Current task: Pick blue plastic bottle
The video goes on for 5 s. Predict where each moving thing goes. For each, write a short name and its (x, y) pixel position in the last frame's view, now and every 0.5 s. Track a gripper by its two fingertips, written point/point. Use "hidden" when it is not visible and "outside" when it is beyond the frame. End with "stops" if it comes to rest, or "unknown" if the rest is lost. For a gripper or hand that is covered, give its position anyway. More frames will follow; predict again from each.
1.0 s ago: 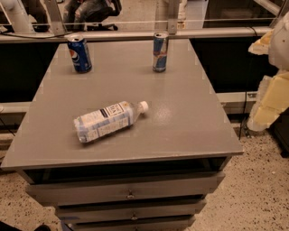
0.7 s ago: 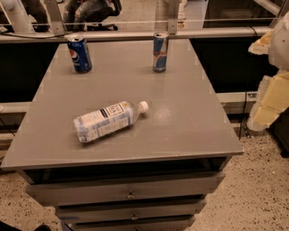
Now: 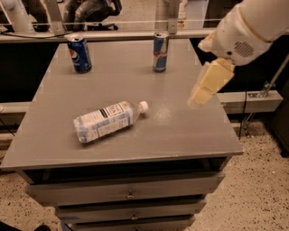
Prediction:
plastic bottle with blue label: (109, 121) (109, 121) (109, 121) (109, 121) (109, 121) (109, 121) (109, 121) (109, 121) (110, 120) (113, 118) (121, 109)
robot gripper: (191, 106)/(199, 46) (160, 112)/(167, 51) (129, 119)/(135, 56) (106, 127)/(109, 64) (100, 140)/(94, 77) (93, 153)/(80, 89) (90, 155)/(75, 105) (90, 150)/(77, 114) (89, 146)/(79, 118) (92, 143)/(83, 115) (99, 131)/(92, 105)

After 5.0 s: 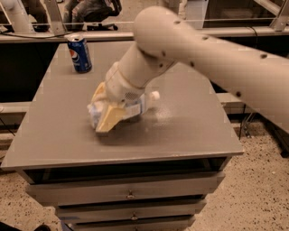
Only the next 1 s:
plastic bottle with blue label: (121, 109) (145, 94) (169, 79)
robot gripper: (99, 131)/(92, 105) (123, 114)/(116, 88) (146, 97)/(141, 71)

